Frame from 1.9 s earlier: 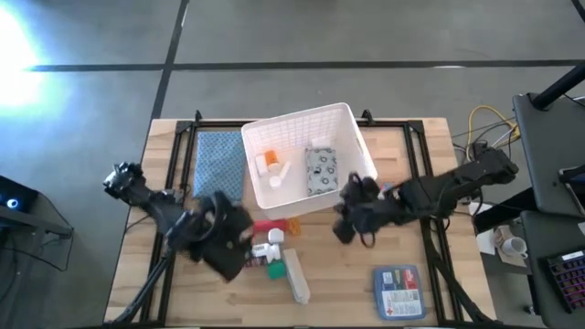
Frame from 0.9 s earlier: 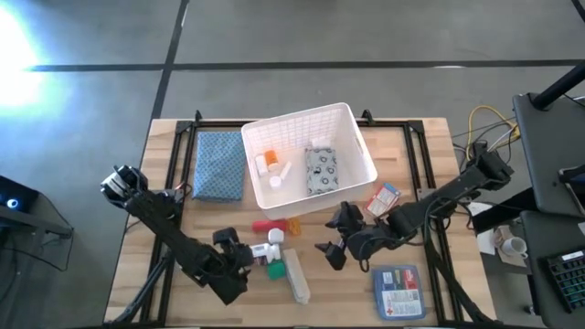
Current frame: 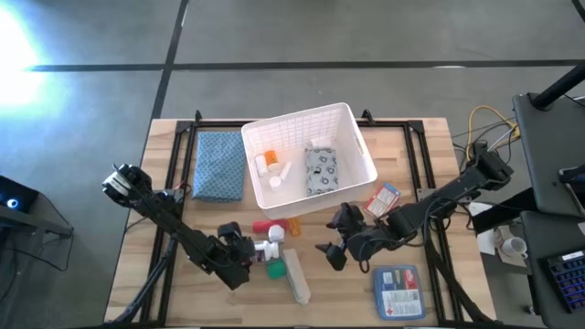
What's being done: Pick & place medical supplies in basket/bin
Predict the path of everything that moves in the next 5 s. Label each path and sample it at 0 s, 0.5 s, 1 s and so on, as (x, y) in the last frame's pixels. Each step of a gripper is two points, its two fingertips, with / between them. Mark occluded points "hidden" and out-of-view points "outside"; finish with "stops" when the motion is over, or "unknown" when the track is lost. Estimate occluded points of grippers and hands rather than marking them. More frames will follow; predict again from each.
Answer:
white bottle with dark label: (260, 252) (266, 251) (289, 192) (293, 164) stops
small green container: (276, 270) (279, 286) (280, 291) (281, 295) (282, 298) (283, 298) hidden hidden hidden (283, 151) (283, 176)
robot's left gripper: (249, 244)/(253, 262) (244, 258)/(246, 277) (275, 169)/(287, 185) (278, 152)/(290, 174) (265, 249)/(264, 277) (282, 283)/(282, 310) (280, 283)/(284, 307) (280, 285)/(283, 305) (259, 265)/(262, 273) (272, 154)/(277, 162) (277, 160)/(284, 176)
robot's right gripper: (316, 245)/(326, 227) (316, 245)/(326, 228) (313, 238)/(324, 220) (322, 246)/(334, 226) (328, 248)/(339, 228) (331, 252)/(342, 232) (333, 251)/(345, 232) (335, 250)/(346, 231) (335, 247)/(347, 228) (335, 234)/(348, 216) (338, 229)/(352, 215)

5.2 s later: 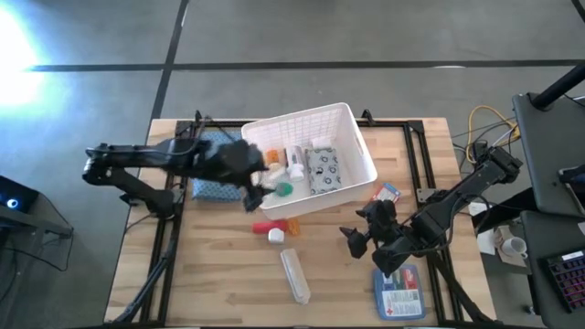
small green container: (283, 189) (289, 200) stops
small white pill bottle: (276, 236) (276, 236) hidden hidden hidden hidden hidden (259, 159) hidden hidden (277, 163)
robot's left gripper: (269, 172)/(275, 191) (258, 222)/(272, 231) (275, 234)/(287, 241) (270, 231)/(283, 239) (270, 230)/(286, 239) (268, 229)/(281, 236) (249, 242)/(260, 251) (249, 190)/(262, 202) (279, 123)/(293, 138) (268, 174)/(278, 194) (278, 240)/(284, 258)
robot's right gripper: (340, 227)/(355, 213) (340, 222)/(357, 209) (341, 228)/(357, 216) (340, 229)/(356, 217) (341, 228)/(356, 215) (341, 227)/(357, 215) (341, 227)/(357, 215) (341, 228)/(356, 215) (346, 230)/(361, 216) (388, 267)/(406, 254) (416, 299)/(433, 285)

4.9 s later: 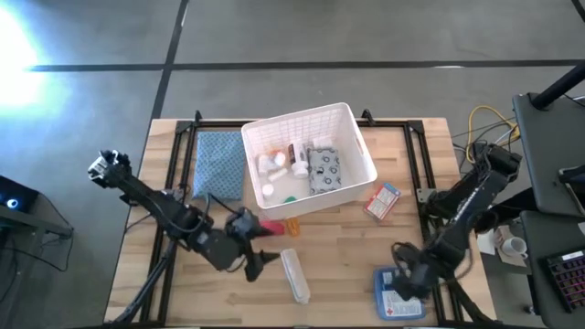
small white pill bottle: (276, 161) (281, 171) stops
blue first aid kit: (399, 292) (406, 294) (363, 271) (324, 249) (321, 248) (318, 248) (314, 254) (311, 258) (311, 250) (313, 236) (314, 182)
white gauze roll: (295, 276) (295, 276) (295, 276) (295, 276) (295, 276) (295, 277) (289, 280) (281, 284) (286, 282) (283, 283) (281, 284)
robot's left gripper: (274, 233)/(281, 253) (281, 245)/(287, 263) (280, 247)/(286, 264) (298, 247)/(306, 264) (308, 247)/(312, 266) (298, 249)/(303, 268) (296, 254)/(303, 272) (296, 253)/(303, 271) (300, 250)/(307, 267) (287, 238)/(297, 256) (261, 239)/(275, 256)
robot's right gripper: (408, 292)/(425, 278) (430, 311)/(435, 290) (395, 298)/(400, 282) (372, 287)/(380, 272) (355, 250)/(366, 249) (340, 244)/(350, 243) (327, 248)/(336, 245) (322, 265)/(330, 259) (315, 258)/(324, 251) (318, 256)/(322, 252) (317, 194)/(322, 187)

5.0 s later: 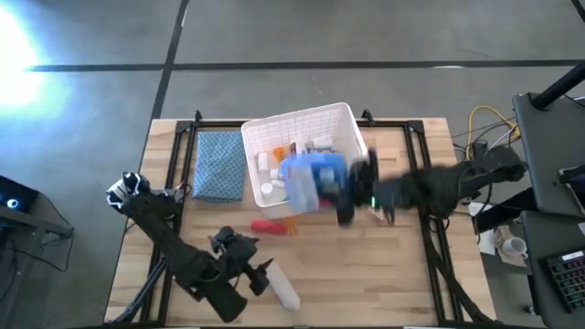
red bandage roll: (269, 227) (269, 226) (269, 225) (269, 225) (276, 193) (283, 161) (299, 141) (274, 151) stops
robot's left gripper: (261, 239)/(275, 256) (249, 232)/(261, 247) (254, 215)/(258, 233) (263, 214)/(265, 231) (263, 228)/(263, 236) (272, 194)/(273, 197) (291, 137)/(297, 147) (279, 174)/(284, 195) (252, 240)/(263, 256) (264, 244)/(275, 258) (269, 237)/(279, 252)
robot's right gripper: (317, 194)/(322, 187) (307, 163)/(317, 156) (316, 183)/(327, 162) (335, 202)/(349, 183) (336, 205)/(350, 186) (340, 208)/(353, 188) (343, 214)/(355, 194) (349, 226)/(361, 207) (385, 236)/(406, 222) (376, 214)/(396, 216) (374, 208)/(393, 213)

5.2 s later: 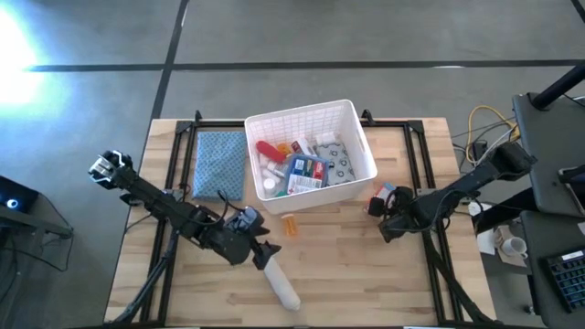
red, white and blue box: (381, 199) (379, 197) (363, 207) (343, 211) (338, 189) hidden hidden hidden hidden hidden hidden
orange pill bottle: (290, 224) (290, 224) (290, 224) (290, 224) (290, 224) (290, 224) hidden hidden hidden hidden (287, 148)
robot's left gripper: (271, 232)/(282, 246) (272, 228)/(283, 244) (272, 227)/(283, 243) (267, 231)/(277, 247) (269, 232)/(283, 244) (286, 224)/(303, 230) (281, 222)/(295, 225) (264, 242)/(272, 247) (252, 170)/(260, 178) (264, 131)/(279, 144) (251, 247)/(261, 258)
robot's right gripper: (375, 205)/(392, 210) (382, 203)/(388, 204) (374, 212)/(374, 212) (355, 188)/(355, 188) (344, 147)/(354, 142) (343, 160)/(360, 151) (347, 168)/(365, 159) (350, 167)/(368, 157) (351, 166)/(369, 155) (351, 174)/(369, 163) (355, 219)/(371, 207)

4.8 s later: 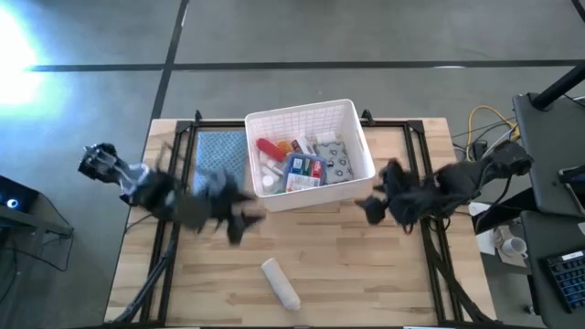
white gauze roll: (281, 284) (281, 284) (281, 284) (281, 284) (274, 275) (264, 188) (274, 136) (295, 140) stops
robot's left gripper: (259, 195)/(267, 211) (263, 273)/(269, 291) (286, 280)/(275, 294) (289, 278)/(276, 290) (269, 268)/(264, 275) (270, 225)/(272, 233) (281, 120)/(288, 128) (271, 162)/(279, 174) (253, 187)/(253, 204) (260, 182)/(254, 197) (231, 168)/(225, 182)
robot's right gripper: (356, 199)/(372, 187) (354, 229)/(371, 218) (355, 240)/(372, 228) (356, 241)/(374, 229) (357, 241)/(374, 228) (357, 238)/(374, 224) (357, 229)/(373, 216) (358, 231)/(374, 216) (368, 244)/(370, 220) (366, 252)/(348, 232) (375, 220)/(361, 198)

